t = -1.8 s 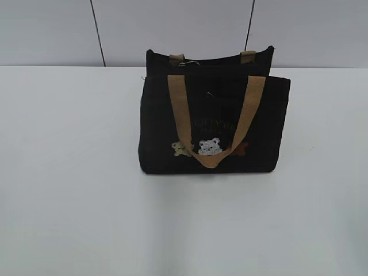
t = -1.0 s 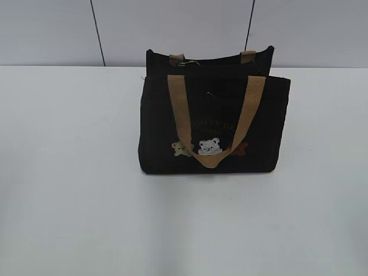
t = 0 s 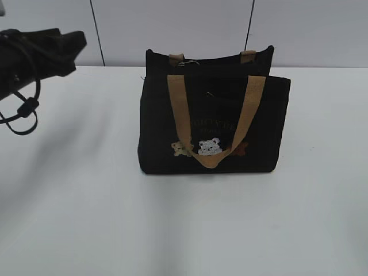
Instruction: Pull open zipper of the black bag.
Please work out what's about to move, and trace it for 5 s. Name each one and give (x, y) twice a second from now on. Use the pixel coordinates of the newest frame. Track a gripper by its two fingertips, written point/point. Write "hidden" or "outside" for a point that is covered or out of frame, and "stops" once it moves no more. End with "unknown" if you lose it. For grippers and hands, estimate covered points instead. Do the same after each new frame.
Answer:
robot's left gripper: (63, 33)/(84, 37) (126, 59)/(136, 72) (155, 67)/(160, 79) (161, 71)/(162, 72) (161, 74)/(162, 75) stops
robot's right gripper: outside outside outside outside outside outside outside (243, 11)/(271, 18) (192, 42)/(216, 47) (182, 56)/(205, 60) (182, 64)/(202, 66)

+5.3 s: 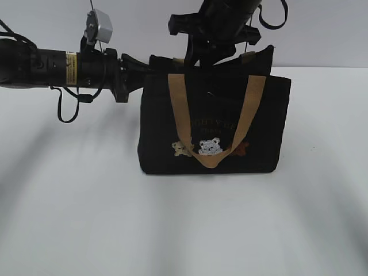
metal zipper pull: (191, 65) (199, 63) (204, 61) (202, 63) (201, 64) (200, 66) (199, 68) (200, 66) (199, 65) (199, 66) (196, 66)
robot's right gripper: (187, 69)/(200, 70) (201, 62)/(201, 62) (217, 56)/(217, 56) (213, 53)/(218, 52) (192, 59)/(213, 60) (190, 66)/(212, 68) (191, 71)/(201, 72) (200, 70)/(200, 70) (201, 54)/(202, 54) (190, 60)/(209, 63) (186, 64)/(204, 67)

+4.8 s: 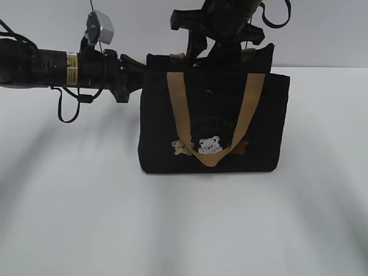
metal zipper pull: (197, 66) (196, 66) (195, 64) (197, 63) (197, 64) (198, 67) (199, 68) (202, 66) (204, 64) (235, 54) (269, 42)
robot's right gripper: (187, 64)/(205, 67) (185, 65)/(203, 68) (184, 63)/(202, 66) (186, 56)/(206, 61) (189, 58)/(209, 62) (190, 69)/(210, 73) (190, 71)/(202, 73) (192, 69)/(204, 71) (210, 64)/(223, 65) (243, 48)/(256, 49) (275, 36)/(289, 37)

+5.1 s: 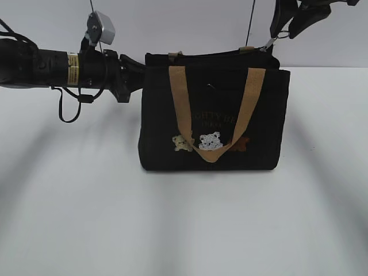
metal zipper pull: (274, 40) (261, 66) stops
robot's left gripper: (159, 76)/(160, 79) (155, 68)/(161, 74) (113, 36)/(129, 42) (24, 36)/(52, 31) (19, 76)/(51, 77) outside outside outside stops
robot's right gripper: (275, 36)/(289, 37) (269, 35)/(293, 36) (276, 12)/(304, 13) outside outside outside outside outside stops

